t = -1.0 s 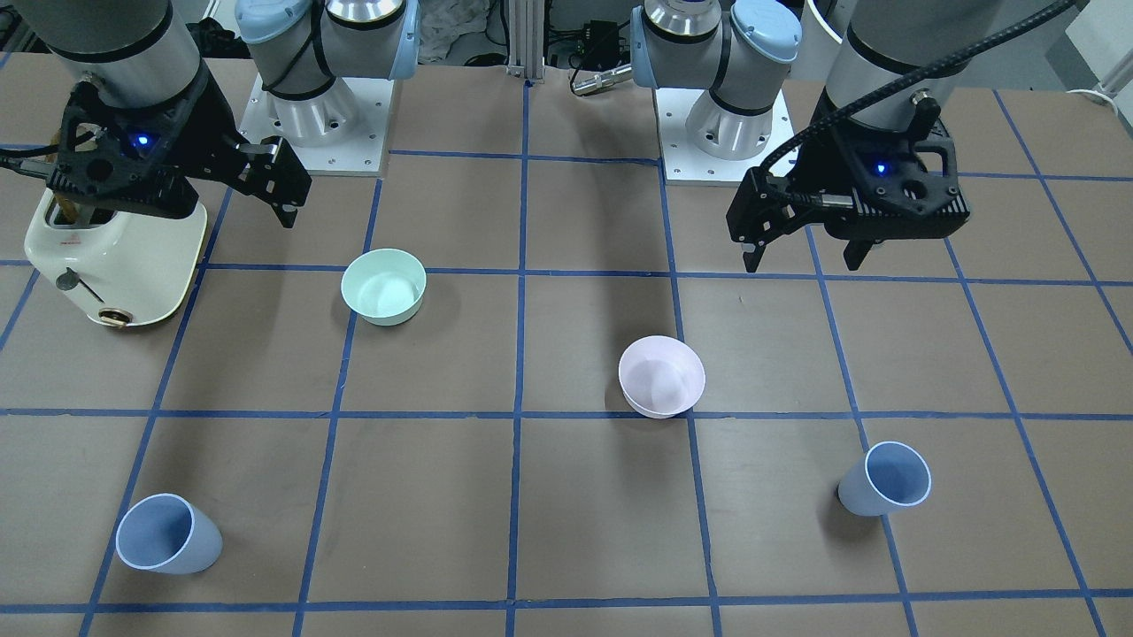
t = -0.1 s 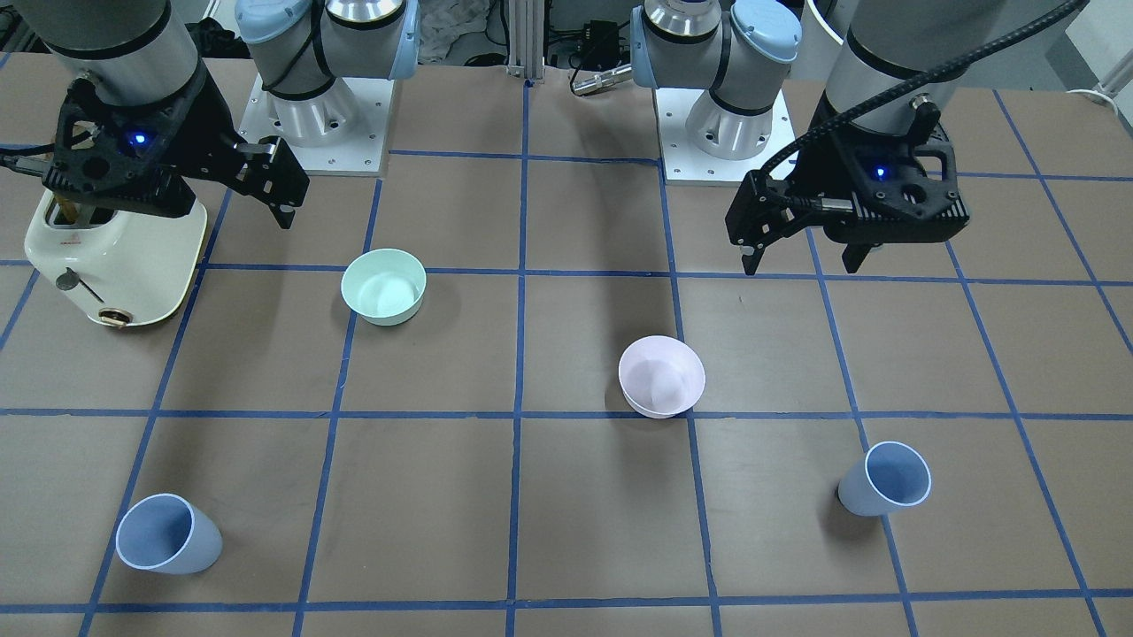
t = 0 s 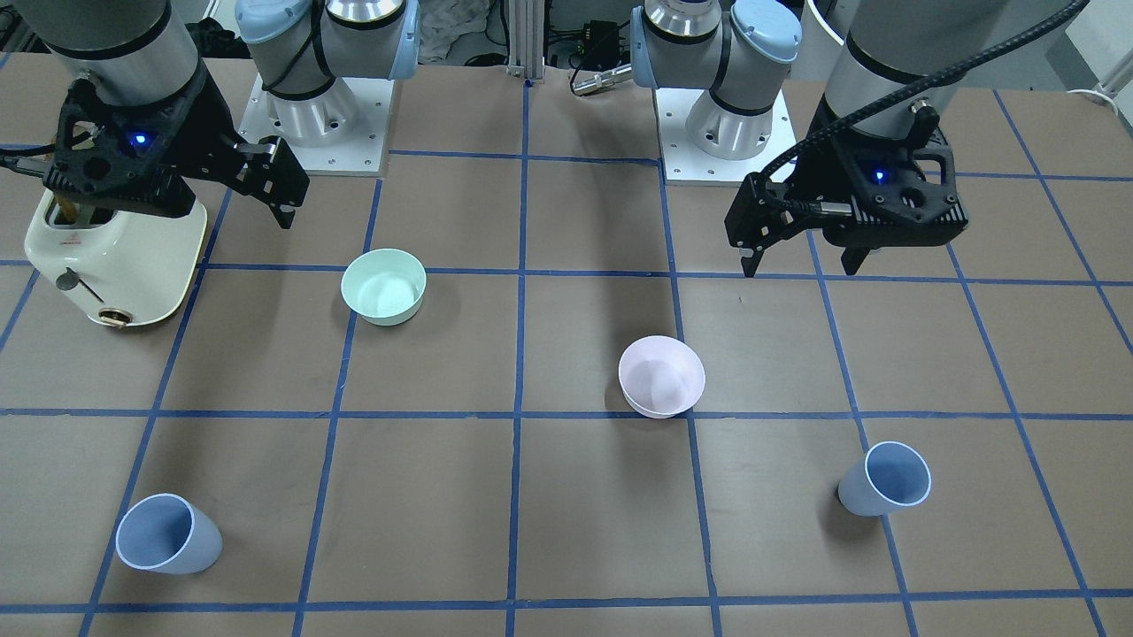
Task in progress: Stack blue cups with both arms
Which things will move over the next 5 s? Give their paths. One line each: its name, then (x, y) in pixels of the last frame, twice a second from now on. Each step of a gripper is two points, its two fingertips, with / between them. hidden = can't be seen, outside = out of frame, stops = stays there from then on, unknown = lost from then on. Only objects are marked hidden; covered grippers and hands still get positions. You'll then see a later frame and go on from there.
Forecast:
blue cup: (168, 534) (168, 534) (168, 534) (168, 534) (168, 534) (168, 534) (168, 533) (163, 522) (159, 511) (156, 497) (158, 476)
blue cup: (885, 480) (885, 480) (885, 480) (885, 480) (885, 480) (885, 480) (880, 479) (818, 476) (755, 473) (690, 463) (615, 436)
robot's left gripper: (841, 269)/(750, 271) (838, 269)/(747, 270) (837, 269)/(746, 270) (849, 269)/(756, 271) (866, 392)/(782, 399) (896, 467)/(821, 480) (891, 476)/(825, 488) (851, 478)/(846, 479) (820, 485)/(817, 486) (626, 455)/(623, 455) (510, 392)/(506, 393)
robot's right gripper: (287, 221)/(196, 208) (264, 242)/(171, 227) (157, 299)/(66, 277) (99, 410)/(9, 395) (112, 480)/(24, 470) (130, 515)/(47, 507) (149, 516)/(70, 509) (178, 526)/(107, 521) (151, 524)/(132, 522) (127, 496)/(124, 496) (121, 462)/(117, 461)

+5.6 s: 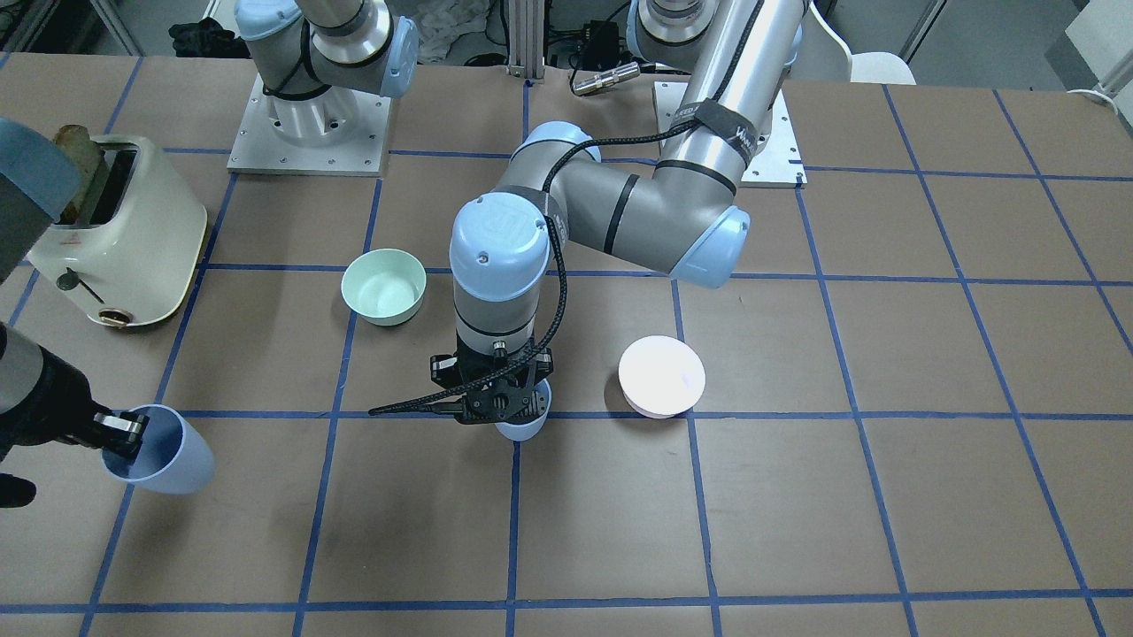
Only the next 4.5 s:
blue cup: (159, 449) (272, 399) (363, 375) (437, 368) (511, 361) (524, 366) (520, 374) stops
robot's left gripper: (501, 397)/(483, 399) (616, 354)/(536, 356) (764, 267)/(678, 267) (822, 242)/(738, 244) (841, 243)/(757, 247) (843, 243)/(758, 247) (844, 242)/(759, 247) (845, 242)/(760, 246) (840, 245)/(755, 249) (834, 247)/(750, 251)
robot's right gripper: (134, 450)/(130, 449) (223, 410)/(219, 410) (387, 345)/(383, 344) (467, 330)/(464, 330) (496, 349)/(493, 348) (494, 349)/(491, 348) (512, 361)/(463, 349) (435, 379)/(355, 361) (322, 318)/(232, 311) (285, 262)/(192, 257)

